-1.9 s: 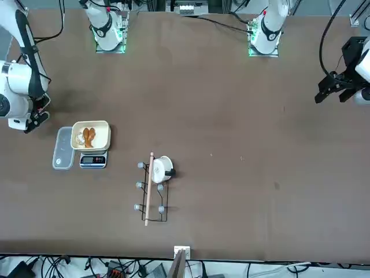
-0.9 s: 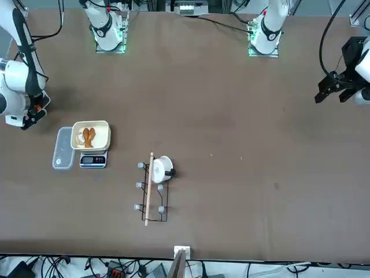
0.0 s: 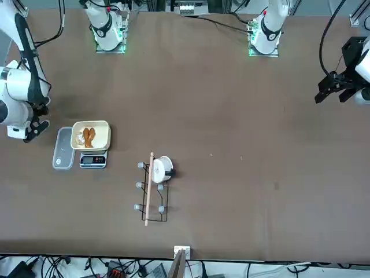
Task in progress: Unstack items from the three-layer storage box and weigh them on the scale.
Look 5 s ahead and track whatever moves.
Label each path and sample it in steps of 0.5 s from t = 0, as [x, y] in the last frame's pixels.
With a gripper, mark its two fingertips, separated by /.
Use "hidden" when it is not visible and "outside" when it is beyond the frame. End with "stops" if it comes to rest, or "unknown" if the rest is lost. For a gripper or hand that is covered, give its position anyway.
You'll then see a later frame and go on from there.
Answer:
dark drawer with orange handle: [34, 98] [34, 98] [34, 98] [34, 98] [34, 98] [34, 98] [34, 98] [34, 98] [34, 98] [35, 100] [37, 105]

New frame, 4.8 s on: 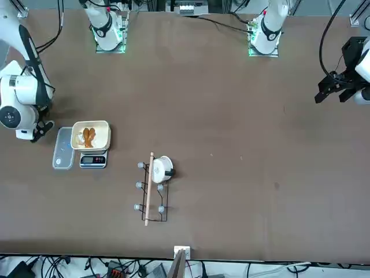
dark drawer with orange handle: [36, 103] [39, 108] [42, 113] stops
left gripper: [42, 114]/[45, 112] [45, 120]/[48, 117] [48, 125]/[51, 123] [50, 127]/[54, 123] [49, 126]/[56, 120] [41, 120]/[51, 113] [41, 118]/[51, 112] [42, 119]/[51, 114] [43, 120]/[50, 116] [44, 120]/[51, 115] [46, 119]/[53, 114]

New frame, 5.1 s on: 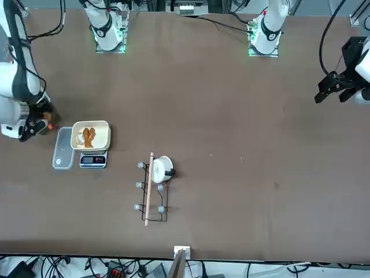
dark drawer with orange handle: [43, 116] [45, 118] hidden [45, 118] [45, 118] [45, 118] [44, 116] [42, 112] [41, 110] [36, 103] [34, 99]
golden-brown toy food piece: [47, 117] [65, 120] [83, 134] stops
left gripper: [47, 119]/[54, 114] [69, 119]/[75, 115] [84, 131]/[90, 126] [72, 129]/[78, 124] [59, 127]/[65, 122] [52, 125]/[58, 119] [54, 130]/[60, 126] [52, 124]/[57, 120] [51, 122]/[55, 118] [45, 114]/[49, 110] [41, 110]/[45, 106]

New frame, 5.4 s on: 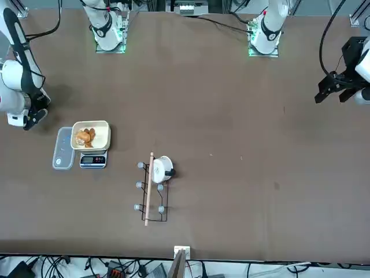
left gripper: [40, 109]/[45, 105] [40, 109]/[45, 106] [40, 109]/[45, 106] [40, 110]/[45, 106] [41, 116]/[45, 112] [42, 124]/[45, 120] [43, 127]/[46, 123] [38, 122]/[41, 118] [40, 119]/[42, 114] [47, 115]/[49, 109] [48, 106]/[50, 99]

